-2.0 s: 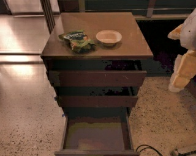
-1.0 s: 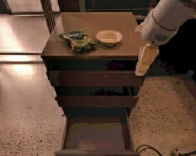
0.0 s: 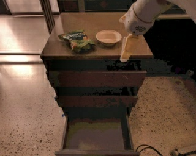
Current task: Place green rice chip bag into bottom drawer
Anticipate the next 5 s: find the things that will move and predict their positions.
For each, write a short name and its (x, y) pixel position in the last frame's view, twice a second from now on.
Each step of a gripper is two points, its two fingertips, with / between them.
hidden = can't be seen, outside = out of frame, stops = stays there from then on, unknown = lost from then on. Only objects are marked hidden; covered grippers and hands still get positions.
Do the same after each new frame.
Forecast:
green rice chip bag: (78, 41) (78, 41) (78, 41) (78, 41) (78, 41) (77, 41) (76, 41) (75, 41) (75, 40) stops
robot gripper: (120, 20)/(123, 61) (103, 15)/(109, 53) (92, 16)/(100, 51) (85, 19)/(94, 53) (77, 23)/(88, 55) (74, 27)/(84, 59) (71, 32)/(81, 63) (69, 33)/(77, 58) (67, 35)/(74, 53) (66, 37)/(72, 49) (66, 40)/(70, 47)

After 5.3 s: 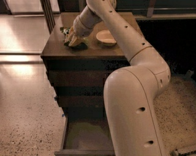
green rice chip bag: (74, 39) (73, 38) (72, 37) (71, 38) (70, 44) (70, 44) (71, 45) (71, 50) (70, 61) (74, 69) (78, 76)
robot gripper: (66, 41)/(70, 45) (66, 38)/(70, 42) (66, 34)/(70, 38) (67, 34)/(71, 38) (70, 41)/(74, 46) (71, 40)/(75, 45) (72, 36)/(76, 42) (73, 37)/(77, 43) (75, 48)/(80, 56) (79, 58)/(82, 64) (82, 68)/(85, 73)

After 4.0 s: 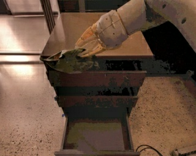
green rice chip bag: (70, 61) (74, 69) (78, 76) (82, 85) (85, 94) (88, 100) (89, 102) (89, 108) (89, 113) (90, 117) (94, 123)
robot gripper: (75, 48)/(80, 56) (79, 58)/(82, 64) (82, 68)/(85, 73) (86, 78)/(88, 83) (90, 88)/(92, 93) (93, 94)/(95, 99) (95, 97)/(96, 102) (96, 103)/(97, 108) (96, 110)/(97, 115) (97, 115)/(98, 120) (100, 120)/(101, 125)

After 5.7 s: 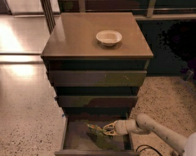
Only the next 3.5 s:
green rice chip bag: (99, 130) (99, 131) (98, 129) (98, 128) (97, 126) (97, 126) (97, 126) (97, 128)
robot gripper: (103, 128)/(104, 133) (103, 128)/(104, 133) (103, 129)/(104, 133) (103, 129)/(104, 133) (103, 130)/(104, 134) (103, 131)/(104, 135) (103, 131)/(104, 135) (102, 130)/(104, 138)

